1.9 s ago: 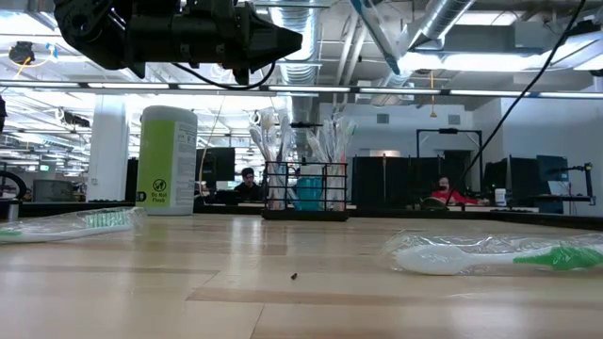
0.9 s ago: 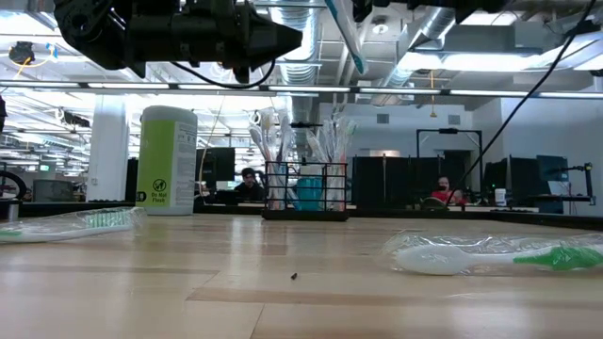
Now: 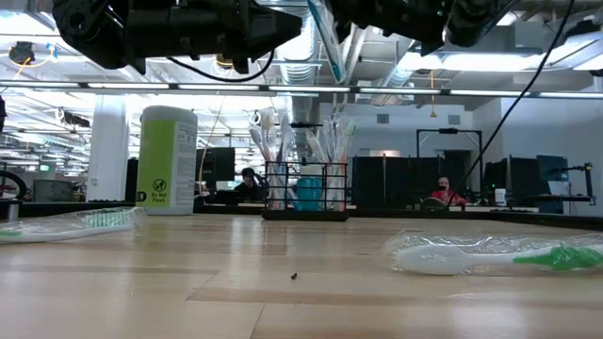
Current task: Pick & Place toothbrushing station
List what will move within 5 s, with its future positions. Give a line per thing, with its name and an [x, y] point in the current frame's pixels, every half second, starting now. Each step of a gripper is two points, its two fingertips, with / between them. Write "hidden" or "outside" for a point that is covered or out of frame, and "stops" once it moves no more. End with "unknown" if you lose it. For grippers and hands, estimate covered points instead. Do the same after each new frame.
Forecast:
wrapped blue toothbrush: [321, 19] [321, 19] [320, 19] [325, 21] [326, 26] [325, 34] [299, 59] [282, 81] [283, 101] [285, 117] [287, 134]
robot's left gripper: [301, 30]/[302, 24] [298, 17]/[300, 11] [300, 3]/outside [310, 5]/outside [315, 10]/[318, 0] [315, 15]/[316, 14] [293, 35]/[294, 34] [284, 61]/[285, 60] [280, 68]/[280, 67] [285, 92]/[286, 92] [288, 113]/[289, 113]
robot's right gripper: outside outside outside outside outside outside [304, 7]/[304, 7] [303, 1]/[303, 1] [304, 0]/[304, 0] [304, 3]/[304, 3] [305, 8]/[305, 8]

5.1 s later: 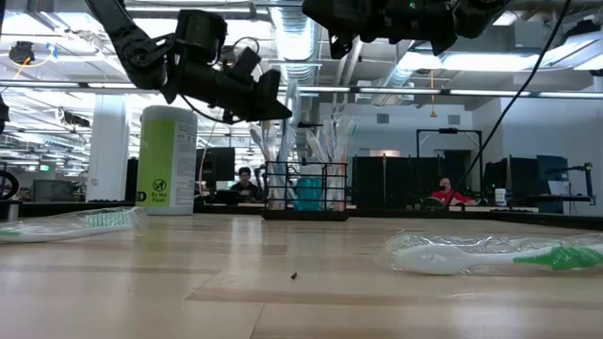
wrapped blue toothbrush: [287, 137] [286, 143] [284, 146] [284, 152] [284, 159] stops
robot's left gripper: [288, 115]/[289, 115] [286, 120]/[287, 120] [284, 123]/[285, 122] [284, 140]/[285, 139] [285, 147]/[287, 146] [286, 146]/[290, 145] [284, 141]/[292, 140] [285, 138]/[295, 136] [270, 123]/[279, 121] [256, 131]/[262, 127] [210, 149]/[207, 139]
robot's right gripper: [305, 8]/[305, 8] [306, 14]/[306, 14] [306, 13]/[306, 13] [306, 13]/[306, 13] [306, 17]/[306, 17] [306, 17]/[306, 17] [307, 18]/[307, 18] [307, 21]/[307, 21] [308, 21]/[308, 21] [308, 25]/[308, 25] [310, 31]/[310, 31]

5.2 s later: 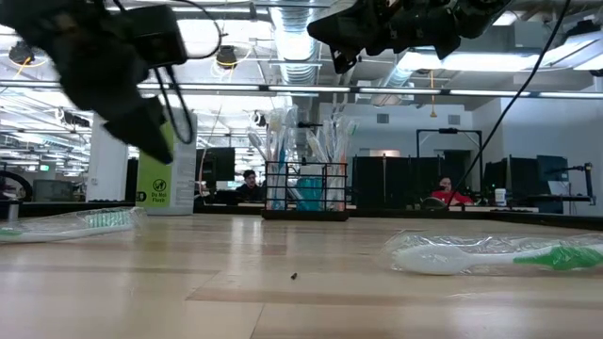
wrapped green and white toothbrush: [49, 230] [49, 230] [49, 230] [52, 229] [56, 227] [92, 160] [140, 92] [191, 50] [234, 27] [268, 23] [278, 17]
robot's left gripper: [173, 160]/[165, 148] [101, 178]/[87, 165] [74, 222]/[60, 217] [68, 238]/[58, 236] [68, 235]/[68, 235] [153, 134]/[153, 134] [193, 65]/[193, 65] [223, 24]/[223, 24] outside outside outside
robot's right gripper: [310, 30]/[310, 30] [310, 31]/[310, 31] [310, 30]/[310, 30] [310, 30]/[310, 30] [310, 31]/[310, 31] [310, 31]/[310, 31] [310, 31]/[310, 31] [309, 28]/[309, 28] [306, 15]/[306, 15] [305, 4]/[303, 6] outside

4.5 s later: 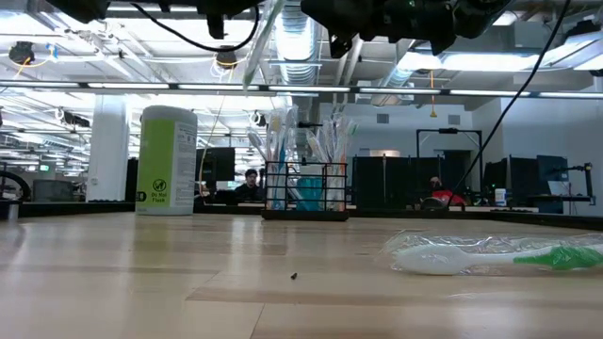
wrapped green and white toothbrush: [268, 23] [278, 17] [289, 19] [299, 25] [307, 31] [311, 34] [312, 43] [317, 61] [332, 80] [353, 83] [347, 99]
robot's left gripper: outside outside outside outside outside outside [300, 4]/[301, 1] [274, 18]/[275, 14] [274, 14]/[275, 10] [274, 16]/[275, 13] [274, 19]/[275, 16]
robot's right gripper: [305, 4]/[303, 6] outside outside outside outside/[296, 2] outside [300, 12]/[299, 13] [305, 42]/[305, 43] [315, 63]/[315, 64] [362, 51]/[362, 52] [339, 81]/[339, 82]

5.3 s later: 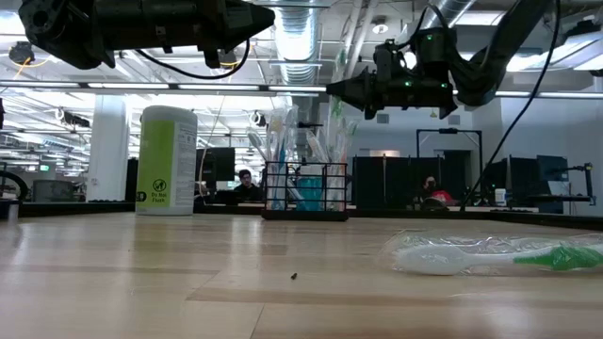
wrapped green and white toothbrush: [335, 111] [335, 119] [335, 132] [333, 144] [333, 150] [332, 154] [331, 158] [332, 157] [335, 156] stops
robot's right gripper: [326, 89]/[326, 90] [327, 99]/[327, 100] [326, 113]/[326, 114] [322, 130]/[322, 131] [323, 137]/[323, 137] [321, 143]/[322, 144] [320, 153]/[320, 154] [317, 152]/[318, 154] [317, 152]/[318, 154] [324, 137]/[324, 141] [326, 146]/[328, 151]

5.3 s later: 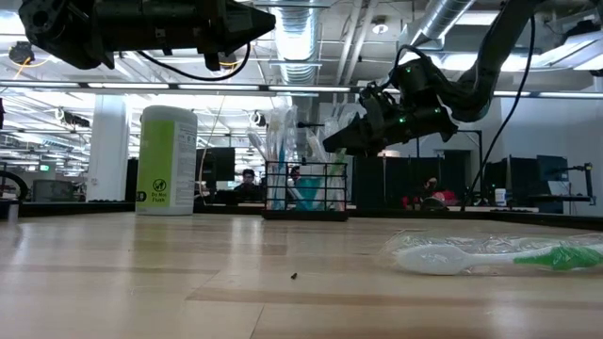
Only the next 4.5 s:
robot's right gripper: [323, 143]/[325, 148] [322, 140]/[324, 146] [323, 133]/[325, 139] [330, 111]/[331, 118] [354, 61]/[350, 72] [414, 42]/[397, 60] [484, 31]/[457, 52] [549, 69]/[508, 93] [545, 174]/[501, 188] [540, 262]/[493, 266]

